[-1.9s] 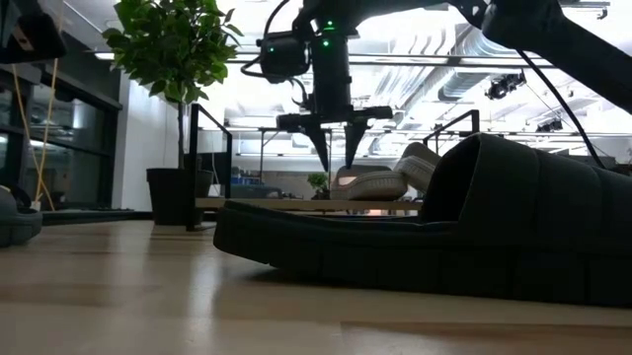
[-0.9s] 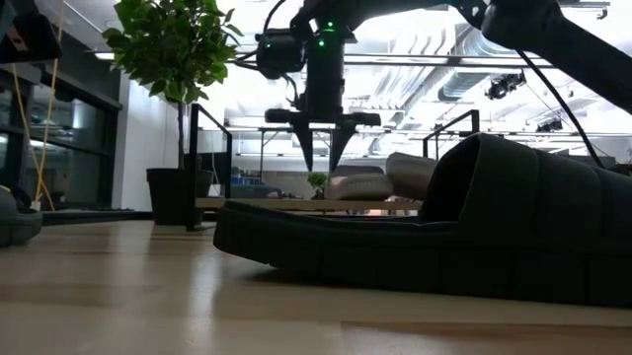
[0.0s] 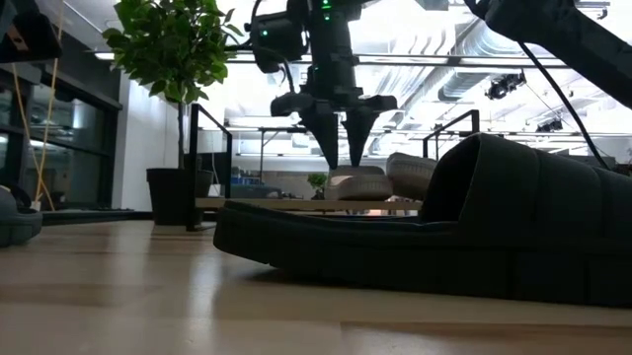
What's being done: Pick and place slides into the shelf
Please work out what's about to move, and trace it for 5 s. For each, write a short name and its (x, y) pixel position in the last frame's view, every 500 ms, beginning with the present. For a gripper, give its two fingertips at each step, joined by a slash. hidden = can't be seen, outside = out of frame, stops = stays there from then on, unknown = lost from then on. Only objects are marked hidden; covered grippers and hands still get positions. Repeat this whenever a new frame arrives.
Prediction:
robot's right gripper: (335, 169)/(354, 167) (333, 158)/(352, 156) (334, 106)/(352, 107) (345, 54)/(363, 58) (351, 31)/(369, 35) outside (382, 70)/(400, 79) (370, 138)/(388, 143) (359, 151)/(378, 157) (388, 159)/(406, 161) (399, 150)/(417, 156)

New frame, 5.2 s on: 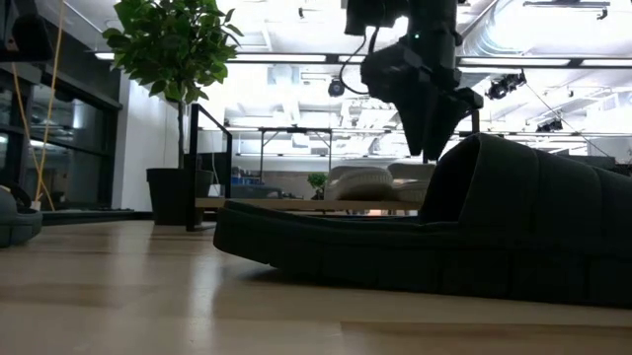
robot's right gripper: (415, 157)/(431, 162) (428, 196)/(442, 196) (434, 202)/(448, 197) (440, 201)/(455, 195) (338, 149)/(356, 154) (295, 140)/(310, 149) (295, 152)/(309, 159) (307, 167)/(321, 172) (315, 171)/(329, 175) (299, 137)/(313, 142) (310, 115)/(322, 122)

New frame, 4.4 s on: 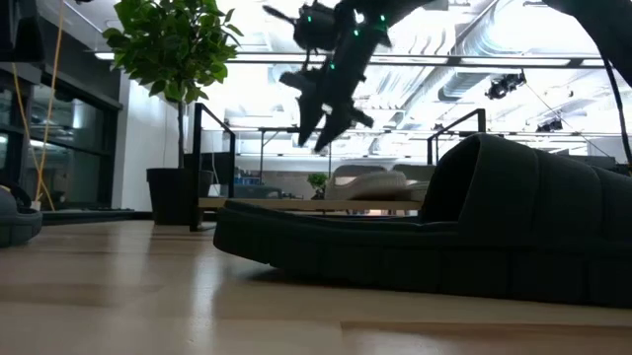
black slide sandal: (462, 229) (462, 229) (462, 229) (462, 229) (462, 229) (462, 229) (462, 229) (462, 229) (463, 228) (467, 227) (476, 226)
robot's right gripper: (301, 146)/(315, 152) (307, 120)/(320, 126) (329, 94)/(334, 107) (371, 93)/(364, 116) (433, 96)/(434, 124) (440, 63)/(469, 87) (362, 33)/(396, 61) (382, 82)/(411, 99) (401, 134)/(433, 138) (438, 188)/(467, 183) (452, 193)/(478, 186)

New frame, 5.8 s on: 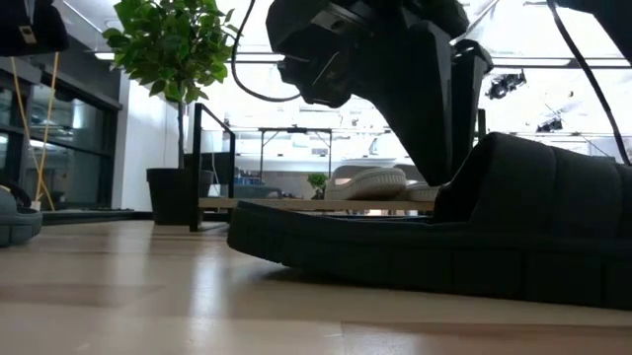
black slide sandal: (474, 229) (474, 229) (474, 229) (474, 229) (474, 229) (504, 232) (513, 233) (515, 232) (517, 232) (500, 220) (483, 209)
robot's right gripper: (433, 190)/(451, 187) (394, 185)/(410, 183) (399, 178)/(413, 180) (405, 175)/(419, 178) (410, 171)/(424, 175) (481, 220)/(487, 217) (448, 203)/(456, 203) (477, 213)/(483, 212) (539, 225)/(541, 223) (566, 233)/(566, 232) (488, 197)/(488, 197)

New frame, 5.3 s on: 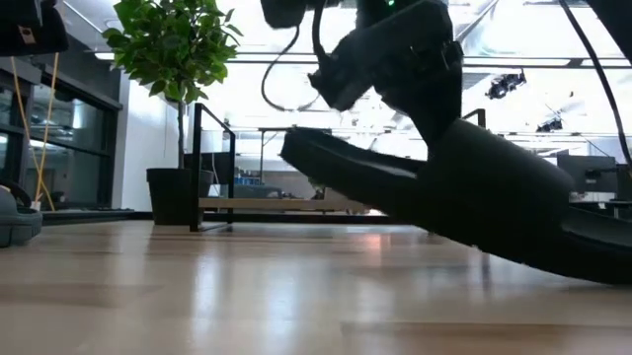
black slide sandal: (472, 202) (380, 111) (336, 66) (301, 70) (283, 90) (278, 121) (271, 150) (254, 163) (255, 157) (265, 163) (240, 179)
robot's right gripper: (456, 173)/(456, 173) (393, 108)/(393, 108) (331, 46)/(331, 46) (290, 64)/(290, 64) (277, 91)/(277, 91) (264, 113)/(264, 113) (247, 141)/(247, 141) (241, 148)/(239, 147) (246, 149)/(236, 141) (250, 155)/(239, 147) (241, 148)/(230, 140)

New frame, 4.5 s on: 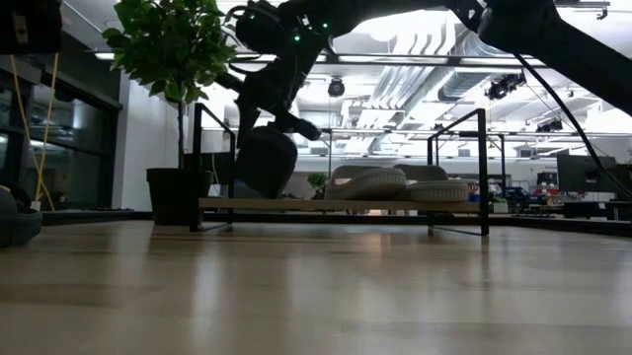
black slide sandal: (265, 163) (240, 179) stops
robot's right gripper: (250, 155)/(239, 147) (241, 148)/(230, 140) (262, 79)/(258, 77) (280, 42)/(284, 54) (311, 59)/(321, 66) outside/(367, 4) (381, 22)/(389, 29) (377, 92)/(382, 97) (352, 131)/(355, 132) (321, 136)/(325, 138) (326, 167)/(328, 167)

